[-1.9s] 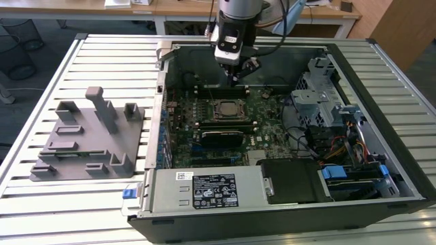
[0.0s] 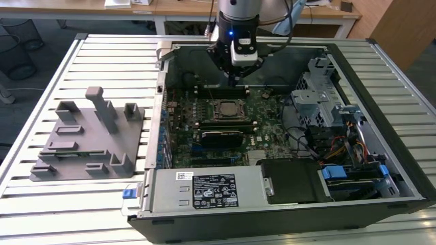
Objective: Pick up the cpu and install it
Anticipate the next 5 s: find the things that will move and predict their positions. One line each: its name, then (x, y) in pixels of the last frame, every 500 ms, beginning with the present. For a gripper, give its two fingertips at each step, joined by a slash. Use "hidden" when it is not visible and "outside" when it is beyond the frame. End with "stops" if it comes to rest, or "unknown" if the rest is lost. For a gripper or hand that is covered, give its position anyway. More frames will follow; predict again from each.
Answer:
gripper: (231, 90)/(231, 90) (231, 90)/(231, 90) (231, 91)/(231, 91) (231, 91)/(231, 91) (231, 91)/(231, 91) (231, 92)/(231, 92) (230, 92)/(230, 92) (225, 92)/(225, 92) (219, 92)/(219, 92) (216, 93)/(216, 93) (214, 93)/(214, 93)

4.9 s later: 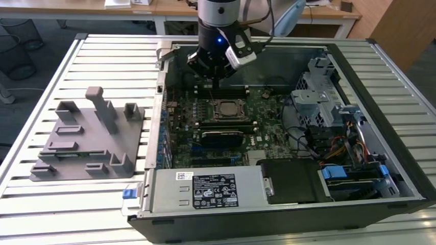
gripper: (215, 93)/(214, 93) (212, 93)/(212, 94) (211, 94)/(211, 94) (211, 94)/(211, 94) (210, 94)/(210, 94) (207, 94)/(207, 94) (205, 94)/(205, 94) (202, 94)/(202, 94) (198, 94)/(198, 94) (197, 92)/(197, 92) (198, 89)/(197, 89)

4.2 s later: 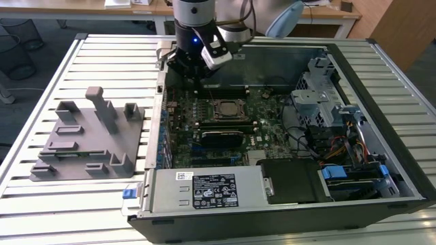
thin metal CPU socket lever: (210, 93) (210, 93) (210, 93) (211, 92) (212, 92) (216, 93) (219, 93) (223, 94) stops
gripper: (197, 93)/(197, 93) (197, 91)/(197, 91) (198, 89)/(198, 89) (200, 89)/(200, 89) (207, 89)/(206, 89) (215, 89)/(215, 89) (220, 88)/(219, 88) (220, 87)/(219, 87) (221, 88)/(221, 88) (224, 90)/(224, 90) (224, 90)/(224, 90)

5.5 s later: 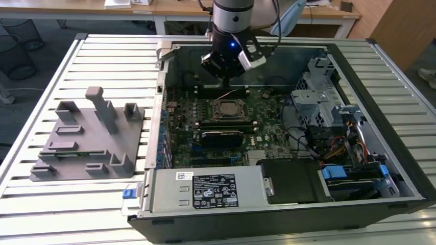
gripper: (224, 91)/(224, 91) (224, 91)/(224, 91) (225, 91)/(225, 91) (226, 91)/(226, 91) (227, 92)/(227, 92) (227, 94)/(227, 94) (228, 94)/(228, 94) (229, 95)/(229, 95) stops

